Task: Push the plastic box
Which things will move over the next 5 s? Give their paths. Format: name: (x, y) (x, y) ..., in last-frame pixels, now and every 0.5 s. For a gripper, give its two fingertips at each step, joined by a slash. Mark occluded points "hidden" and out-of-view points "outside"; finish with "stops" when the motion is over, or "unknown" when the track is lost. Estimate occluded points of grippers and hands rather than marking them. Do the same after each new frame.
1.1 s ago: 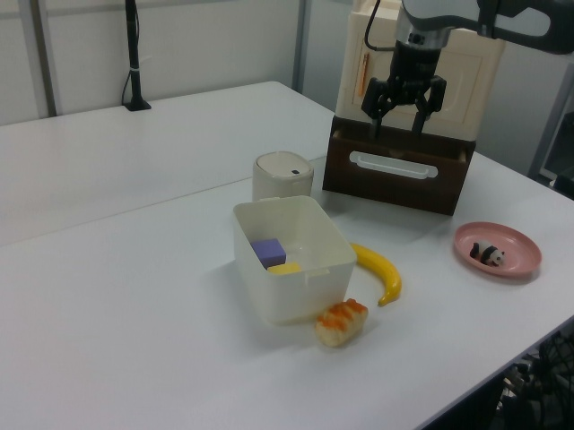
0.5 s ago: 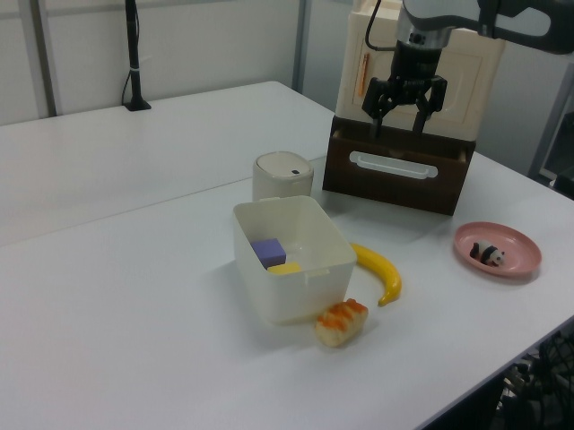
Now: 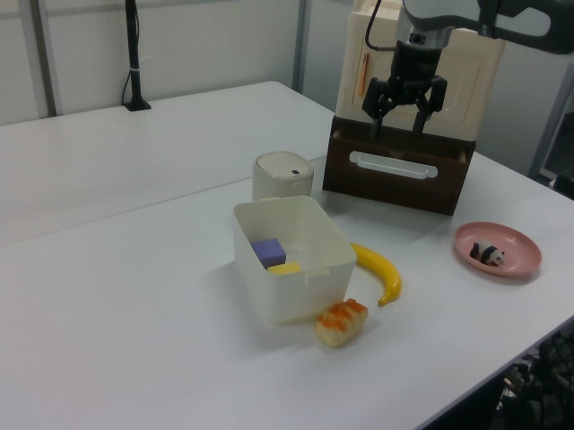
white plastic box: (291, 259) (291, 259) (291, 259) (291, 259) (291, 259) (291, 259) (291, 259) (291, 259) (291, 259) (288, 259) (274, 259)
gripper: (416, 132)/(376, 136) (416, 132)/(376, 136) (416, 133)/(376, 136) (415, 130)/(375, 133) (408, 139)/(383, 151) (402, 165)/(406, 184) (395, 178)/(410, 197) (370, 202)/(388, 223) (361, 210)/(379, 232) (341, 221)/(355, 244) (317, 220)/(328, 247)

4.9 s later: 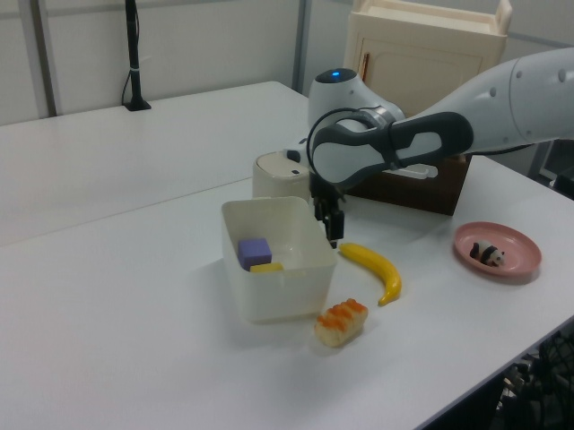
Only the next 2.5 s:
white plastic box: (276, 259) (255, 259) (245, 259) stops
gripper: (321, 220)/(331, 247) (297, 212)/(307, 241) (288, 203)/(297, 232) (364, 138)/(367, 165) (424, 113)/(411, 134) (425, 122)/(390, 129)

